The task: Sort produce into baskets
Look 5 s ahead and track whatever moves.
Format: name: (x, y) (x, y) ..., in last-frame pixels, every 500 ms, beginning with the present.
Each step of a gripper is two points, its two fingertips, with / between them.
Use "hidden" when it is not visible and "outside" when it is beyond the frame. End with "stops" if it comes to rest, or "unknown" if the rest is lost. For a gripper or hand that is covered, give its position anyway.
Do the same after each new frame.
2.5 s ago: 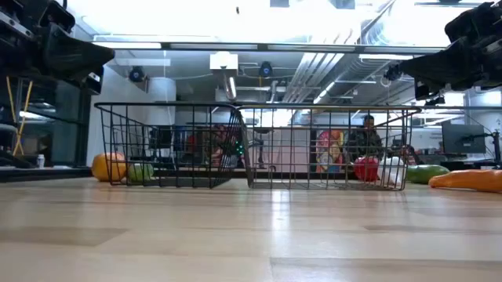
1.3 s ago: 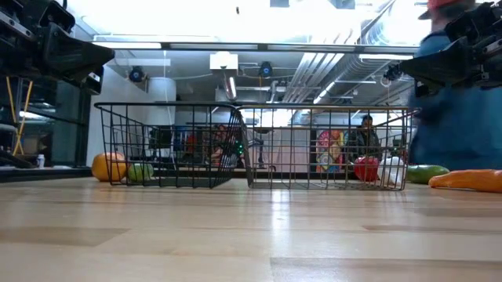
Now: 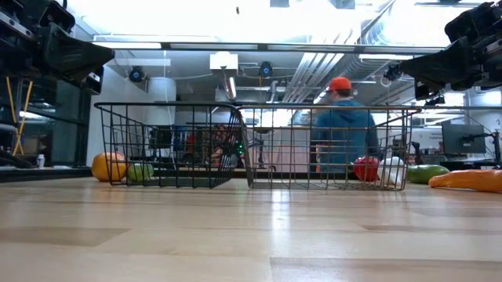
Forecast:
robot's left gripper: (113, 55)/(113, 55) (118, 42)/(118, 42) outside (120, 11)/(127, 0) (175, 4)/outside outside outside outside outside outside outside

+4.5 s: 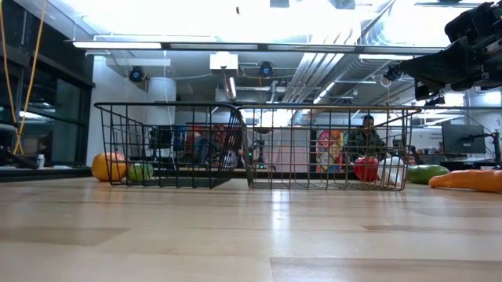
purple eggplant: hidden hidden (30, 33) (101, 32) (277, 70) (302, 169) (305, 170) (307, 172) stops
robot's left gripper: outside outside outside (201, 23)/(208, 12) (280, 44)/(291, 31) (271, 23)/outside (215, 9)/outside (208, 13)/outside (212, 8)/outside (208, 8)/outside (208, 8)/outside
robot's right gripper: (401, 69)/(401, 69) (401, 69)/(401, 69) (401, 69)/(401, 69) (401, 69)/(401, 69) (401, 69)/(401, 69) (401, 69)/(401, 69) (401, 69)/(401, 69) outside (421, 68)/(429, 72) (440, 114)/(467, 115) (456, 133)/(466, 135)

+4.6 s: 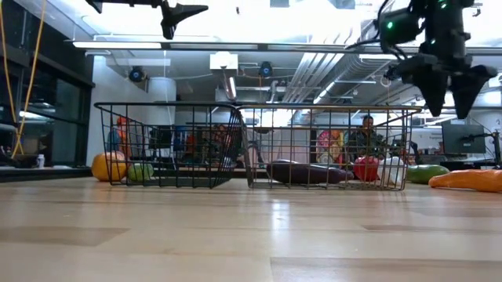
purple eggplant: (309, 173) (309, 173) (309, 173) (309, 173) (309, 173) (308, 173) (305, 173) (303, 173) (303, 173) (281, 174) (276, 174)
orange carrot: (473, 180) (473, 180) (473, 180) (473, 180) (471, 180) (464, 173) (433, 135) (395, 106) (348, 89) (302, 158) (293, 176)
robot's right gripper: (438, 117)/(463, 119) (460, 135)/(468, 138) (476, 152)/(482, 156) (472, 172)/(483, 173) (466, 179)/(476, 177) (465, 178)/(470, 178) (430, 134)/(433, 134) (361, 100)/(364, 101) (332, 75)/(337, 81) (335, 49)/(344, 75) outside

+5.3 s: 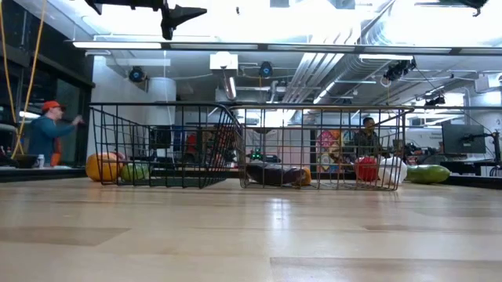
pale yellow fruit: hidden hidden hidden hidden (351, 78) (242, 51) (193, 74) (157, 161) (165, 166) (170, 167) (170, 167)
robot's left gripper: (207, 11)/outside (207, 15)/outside (207, 15)/outside (206, 15)/outside outside outside outside outside outside outside outside
robot's right gripper: outside outside outside outside (314, 84)/(329, 95) (227, 45)/(237, 65) (172, 67)/(188, 85) (197, 78)/(218, 92) (402, 37)/(405, 70) outside outside

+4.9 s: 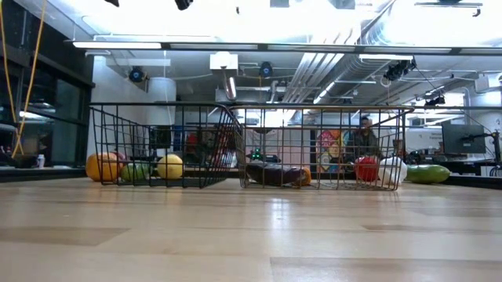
red-orange pumpkin: hidden hidden hidden hidden (480, 172) (455, 173) (457, 174) (459, 175) (463, 175) (468, 163) (475, 145)
robot's right gripper: outside outside outside outside (438, 162)/(489, 170) (413, 158)/(460, 166) (420, 154)/(452, 165) (421, 155)/(450, 168) (417, 154)/(449, 166) (444, 177)/(477, 182) (459, 177)/(485, 178)

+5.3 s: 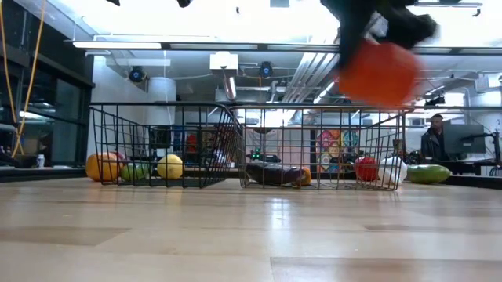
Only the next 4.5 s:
orange carrot: (293, 176) (293, 176) (293, 176) (312, 175) stops
red-orange pumpkin: (380, 74) (293, 38) (296, 61) (305, 160) (307, 164) stops
robot's right gripper: (346, 77)/(376, 92) (273, 34)/(303, 41) (274, 58)/(303, 63) (295, 64)/(321, 70) outside outside outside outside (497, 51)/outside (297, 37)/(305, 40)

